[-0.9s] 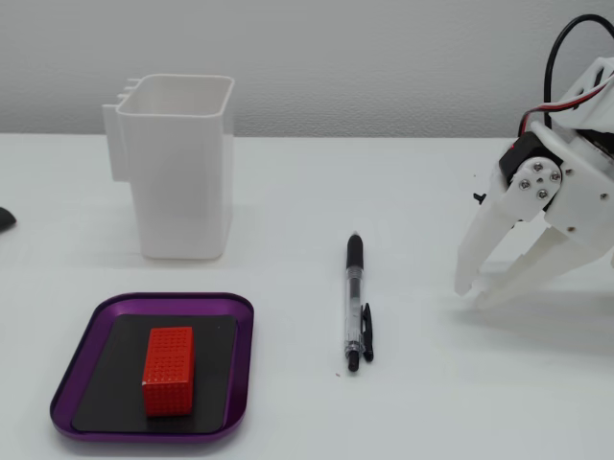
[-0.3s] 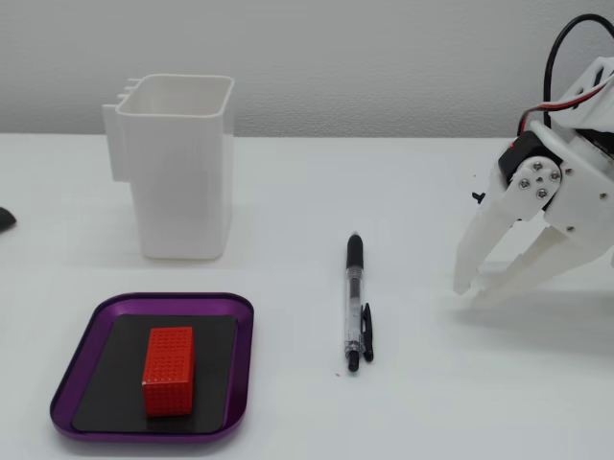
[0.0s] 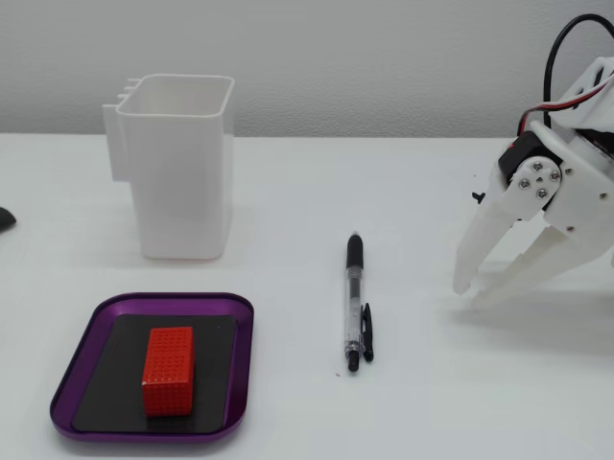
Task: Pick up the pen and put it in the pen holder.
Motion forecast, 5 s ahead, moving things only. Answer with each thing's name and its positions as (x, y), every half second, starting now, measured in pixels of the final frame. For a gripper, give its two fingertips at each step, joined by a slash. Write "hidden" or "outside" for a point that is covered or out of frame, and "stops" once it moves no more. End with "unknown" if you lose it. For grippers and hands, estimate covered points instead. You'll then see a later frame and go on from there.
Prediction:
black and clear pen: (356, 302) (356, 302) (356, 302) (356, 302) (356, 302) (356, 302) (357, 302) (362, 302) (364, 258) (361, 185) (330, 112)
white robot gripper: (459, 292)/(475, 307) (435, 183)/(452, 202) (393, 173)/(427, 192) (339, 229)/(401, 245) (300, 278)/(383, 292) (326, 292)/(389, 301) (335, 306)/(386, 312) (344, 314)/(383, 318) (350, 266)/(380, 271) (347, 186)/(375, 195) (319, 109)/(343, 120)

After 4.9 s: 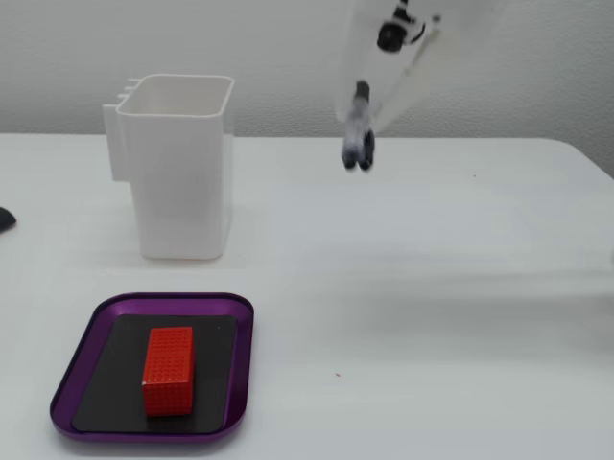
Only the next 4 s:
black and clear pen: (359, 126) (215, 57) (102, 6) (114, 24) (121, 34) (159, 113) (185, 165) stops
white robot gripper: (345, 122)/(371, 133) (214, 57)/(227, 69) (110, 7)/(114, 21) (120, 20)/(124, 39) (126, 28)/(129, 50) (123, 27)/(131, 51) outside outside outside

